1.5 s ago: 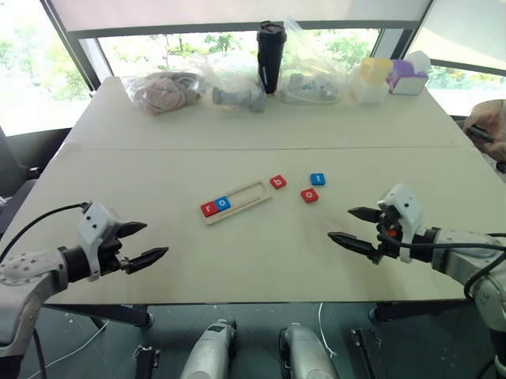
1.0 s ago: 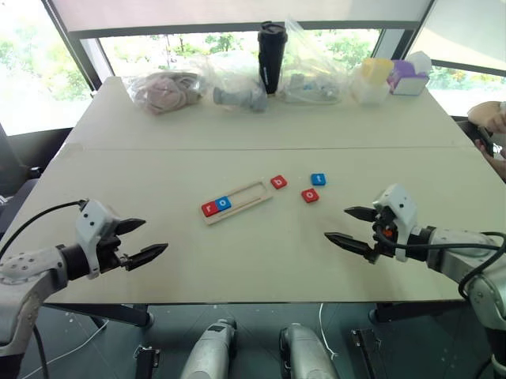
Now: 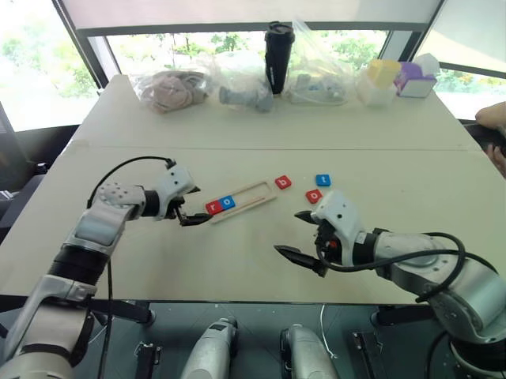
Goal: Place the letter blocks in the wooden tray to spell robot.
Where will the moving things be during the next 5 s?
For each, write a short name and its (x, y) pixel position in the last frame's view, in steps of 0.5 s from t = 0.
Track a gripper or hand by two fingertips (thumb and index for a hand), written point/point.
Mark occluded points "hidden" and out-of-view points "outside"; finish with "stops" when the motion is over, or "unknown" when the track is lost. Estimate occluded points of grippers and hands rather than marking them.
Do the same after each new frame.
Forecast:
wooden tray: (240, 202) (242, 214) (244, 226) (245, 236) (240, 235) (235, 235) stops
red letter r block: (213, 208) (214, 216) (214, 225) (214, 231) (210, 235) (205, 235) stops
blue letter o block: (227, 202) (229, 213) (230, 224) (232, 232) (228, 233) (222, 233) stops
red letter b block: (283, 182) (282, 182) (282, 182) (281, 182) (278, 182) (272, 181) (269, 181) (292, 187) (334, 211) (333, 218) (328, 226)
red letter o block: (314, 196) (314, 196) (313, 196) (313, 196) (309, 195) hidden hidden hidden (301, 192) stops
blue letter t block: (323, 180) (322, 180) (321, 180) (321, 180) (317, 179) hidden hidden hidden (309, 176) stops
left gripper: (201, 189)/(213, 216) (208, 201)/(215, 228) (216, 212)/(216, 240) (221, 220)/(217, 250) (213, 220)/(211, 253) (189, 210)/(196, 243) (177, 200)/(192, 232) (188, 193)/(204, 225) (207, 193)/(221, 223) (205, 195)/(217, 227) (203, 197)/(213, 232)
right gripper: (294, 215)/(274, 246) (311, 214)/(289, 242) (327, 213)/(304, 238) (341, 208)/(315, 229) (320, 188)/(294, 204) (289, 173)/(269, 186) (277, 173)/(261, 183) (298, 182)/(284, 187) (342, 209)/(327, 210) (346, 208)/(331, 221) (347, 205)/(334, 233)
hand on the right: (497, 148)/(489, 145) (497, 148)/(488, 146) (496, 148)/(487, 146) (496, 148)/(487, 146) (489, 145)/(481, 142) (482, 141)/(474, 138) (476, 138)/(469, 136) stops

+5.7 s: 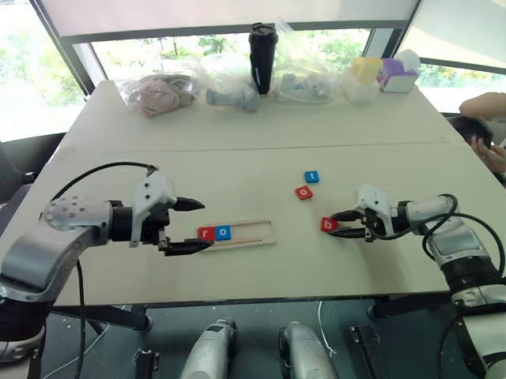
red letter b block: (329, 224) (281, 222) (241, 223) (239, 227) (238, 230) stops
red letter o block: (304, 193) (303, 192) (302, 192) hidden hidden (304, 193) (303, 195) (310, 211) (311, 222) (308, 225) (307, 225)
left gripper: (206, 206)/(214, 242) (186, 218)/(196, 253) (173, 225)/(185, 260) (174, 223)/(187, 257) (176, 221)/(189, 254) (194, 201)/(209, 234) (205, 191)/(220, 224) (208, 196)/(222, 228) (210, 198)/(223, 231) (210, 200)/(220, 235) (208, 206)/(219, 241)
right gripper: (330, 217)/(327, 232) (281, 214)/(280, 229) (242, 211)/(241, 228) (242, 198)/(239, 222) (243, 184)/(238, 215) (297, 161)/(277, 180) (304, 185)/(285, 198) (315, 206)/(298, 212) (330, 205)/(310, 214) (328, 193)/(312, 219) (307, 211)/(306, 236)
hand on the left: outside outside outside outside outside outside (437, 102)/(435, 97) (436, 106)/(429, 99) (436, 109)/(428, 101) (440, 112)/(433, 105) (444, 115)/(435, 107)

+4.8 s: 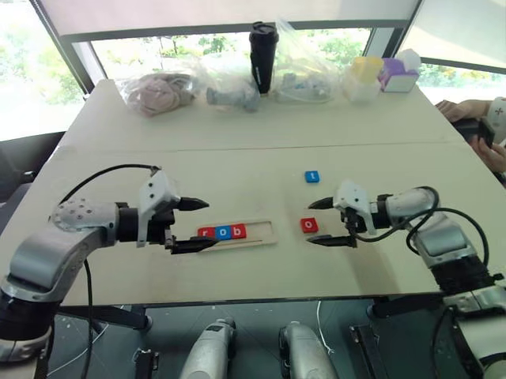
red letter o block: (309, 225) (302, 224) (266, 221) (252, 227) stops
left gripper: (210, 205)/(219, 241) (204, 209)/(218, 243) (191, 223)/(203, 257) (196, 225)/(208, 260) (198, 224)/(210, 259) (199, 223)/(212, 257) (200, 221)/(213, 254) (199, 214)/(213, 247) (202, 199)/(216, 233) (214, 197)/(228, 232) (225, 209)/(233, 246)
right gripper: (308, 207)/(306, 239) (304, 216)/(303, 232) (268, 212)/(267, 229) (255, 214)/(254, 232) (262, 192)/(256, 214) (269, 170)/(258, 196) (303, 145)/(282, 162) (314, 165)/(295, 172) (328, 179)/(313, 183) (338, 200)/(323, 201) (329, 213)/(315, 222)

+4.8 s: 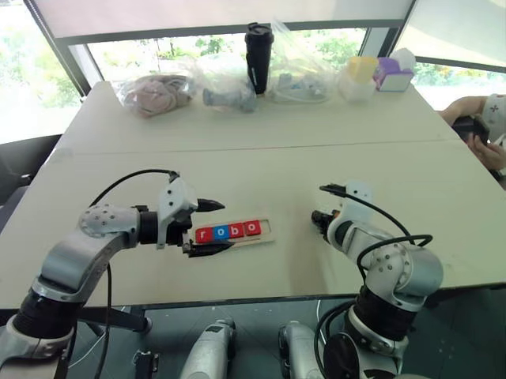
red letter r block: (203, 235) (204, 237) (206, 236) (207, 235) (207, 235) (207, 235) (207, 235) (204, 236) (202, 236) (209, 250) (210, 254)
blue letter o block: (221, 232) (221, 233) (223, 233) (225, 233) (225, 233) (225, 233) (224, 233) (221, 234) (217, 234) (223, 243) (225, 246)
blue letter t block: hidden (318, 221) (320, 221) (320, 221) (314, 221) (290, 223) (273, 225) (268, 227) (263, 229) (263, 225) (263, 223)
left gripper: (225, 207)/(235, 243) (223, 212)/(230, 250) (214, 214)/(222, 252) (208, 214)/(217, 251) (207, 214)/(216, 250) (200, 216)/(211, 252) (196, 217)/(208, 253) (198, 215)/(210, 250) (199, 213)/(212, 247) stops
right gripper: (327, 214)/(312, 214) (333, 211)/(320, 234) (328, 209)/(320, 238) (324, 211)/(320, 234) (318, 214)/(315, 229) (294, 216)/(293, 231) (276, 217)/(277, 233) (271, 219)/(272, 235) (266, 221)/(266, 237) (261, 209)/(264, 237) (266, 199)/(267, 232)
hand on the left: (448, 122)/(440, 115) (448, 122)/(440, 116) (451, 124)/(444, 118) (452, 125)/(446, 119) (452, 125)/(446, 119) (454, 127)/(448, 121) (457, 131)/(451, 124) (455, 129)/(448, 122) (453, 127)/(446, 120) stops

